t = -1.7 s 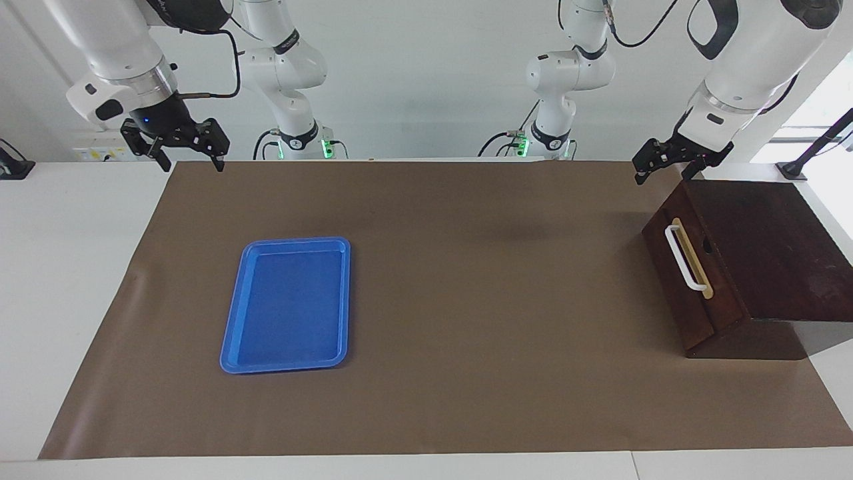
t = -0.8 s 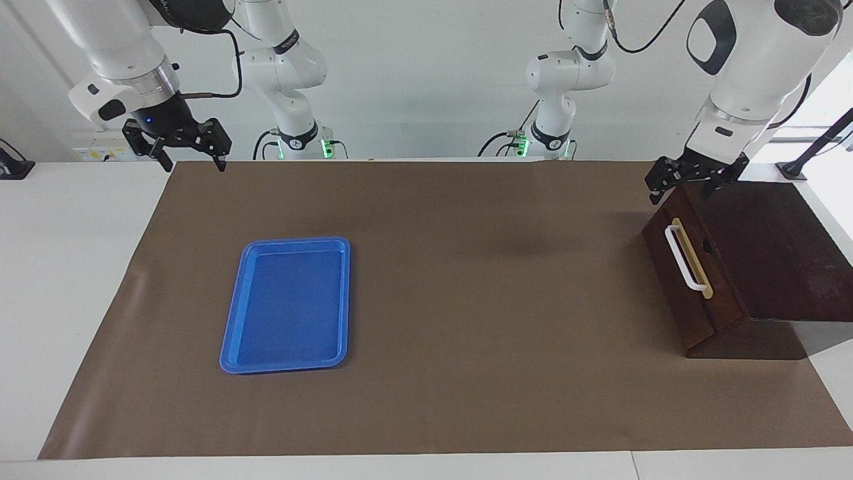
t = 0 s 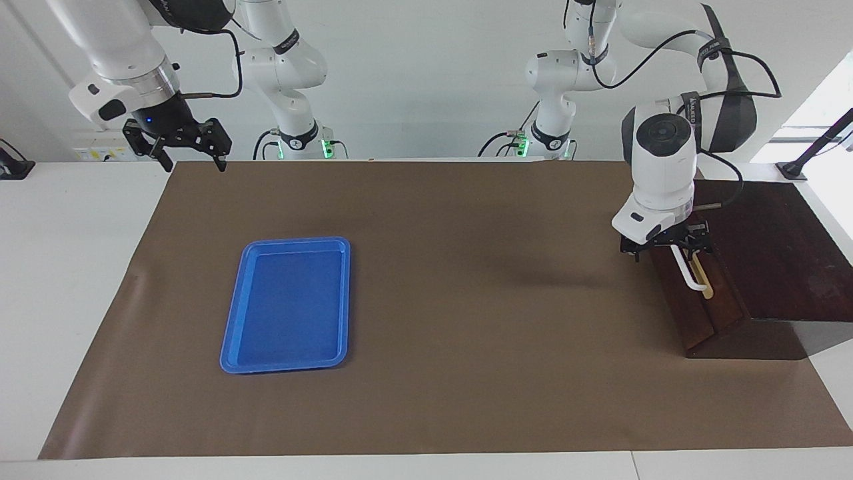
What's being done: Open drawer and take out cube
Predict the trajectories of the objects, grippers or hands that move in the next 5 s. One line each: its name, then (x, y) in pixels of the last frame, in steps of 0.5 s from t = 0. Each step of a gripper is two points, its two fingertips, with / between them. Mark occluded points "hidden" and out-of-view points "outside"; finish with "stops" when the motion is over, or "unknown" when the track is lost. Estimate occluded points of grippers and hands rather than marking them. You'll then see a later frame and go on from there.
wooden drawer with white handle: (730, 264) (730, 264) (730, 264) (720, 264) (680, 264) stops
robot's left gripper: (642, 259)/(690, 257) (661, 266)/(708, 266) (651, 269)/(697, 270) (627, 276)/(670, 272) (583, 274)/(625, 269) (572, 273)/(613, 266) (625, 248)/(667, 233) (688, 254)/(701, 222) (684, 256)/(687, 224) (683, 263)/(683, 231) (688, 263)/(687, 231)
robot's right gripper: (171, 168)/(221, 168) (171, 168)/(221, 168) (171, 168)/(221, 168) (170, 168)/(220, 168) (170, 168)/(220, 168) (170, 168)/(220, 168) (170, 168)/(220, 168) (171, 168)/(221, 168) (191, 179)/(238, 169) (235, 217)/(272, 188) (309, 244)/(330, 208)

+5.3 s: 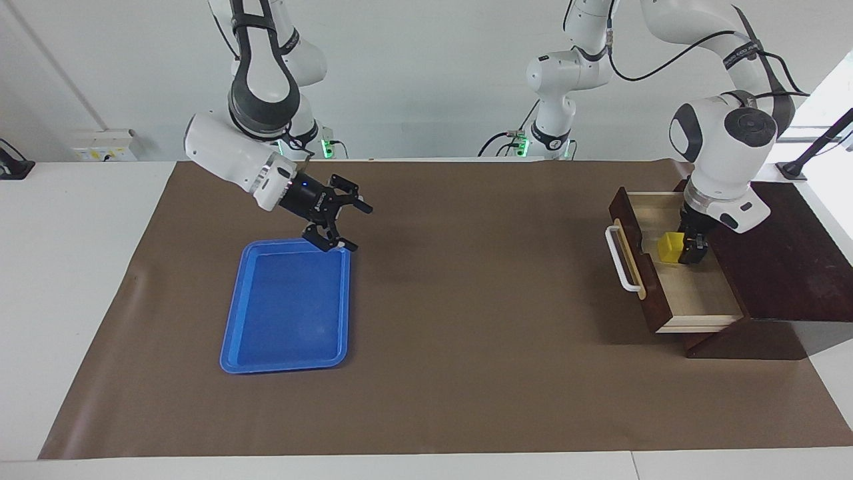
yellow cube: (674, 247) (682, 243) (688, 239) (633, 230) (569, 228) (519, 227) (509, 220) stops
robot's left gripper: (687, 262)/(685, 234) (699, 253)/(697, 233) (693, 241)/(689, 220) (641, 242)/(633, 221) (564, 238)/(555, 219) (531, 237)/(524, 218) (521, 230)/(515, 211) stops
robot's right gripper: (353, 248)/(367, 213) (400, 238)/(406, 206) (420, 222)/(421, 192) (432, 217)/(429, 190) (455, 226)/(455, 197) (480, 241)/(478, 211) (493, 242)/(492, 212) (500, 240)/(498, 210) (507, 239)/(505, 209) (512, 234)/(511, 214) (513, 234)/(512, 214)

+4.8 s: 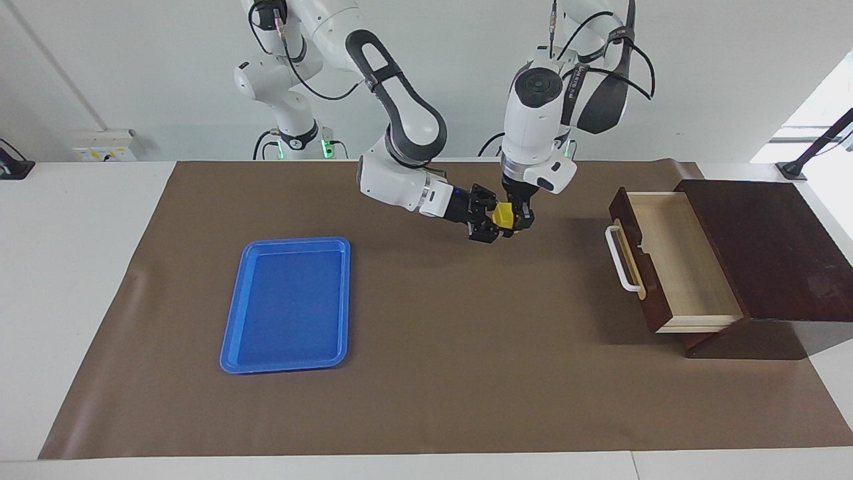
wooden drawer with white handle: (677, 264) (677, 264) (677, 264) (677, 264) (684, 264) (709, 264) (727, 264) stops
yellow cube: (504, 216) (504, 216) (505, 219) (494, 230) (446, 256) (385, 276) (330, 286) (306, 293) (308, 297) stops
robot's left gripper: (518, 229)/(512, 211) (519, 231)/(513, 208) (558, 231)/(547, 200) (608, 253)/(594, 221) (645, 263)/(628, 232) (699, 257)/(680, 227) (699, 239)/(692, 207) (656, 205)/(682, 182) (638, 193)/(674, 180) stops
robot's right gripper: (513, 234)/(511, 214) (514, 233)/(513, 215) (515, 233)/(514, 216) (504, 245)/(504, 226) (448, 276)/(450, 256) (356, 301)/(361, 280) (315, 305)/(320, 286) (312, 308)/(316, 290) (316, 313)/(319, 295) (311, 318)/(318, 289) (310, 319)/(319, 287)

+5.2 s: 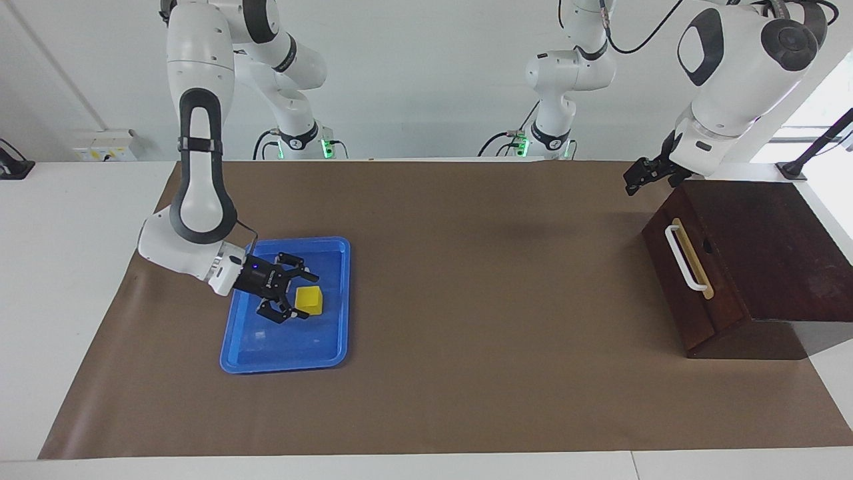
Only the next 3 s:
robot's right gripper: (309, 315)/(318, 281) (303, 280)/(317, 242) (271, 249)/(299, 212) (237, 199)/(278, 174) (192, 154)/(241, 148) (166, 151)/(217, 150) (170, 150)/(219, 152)

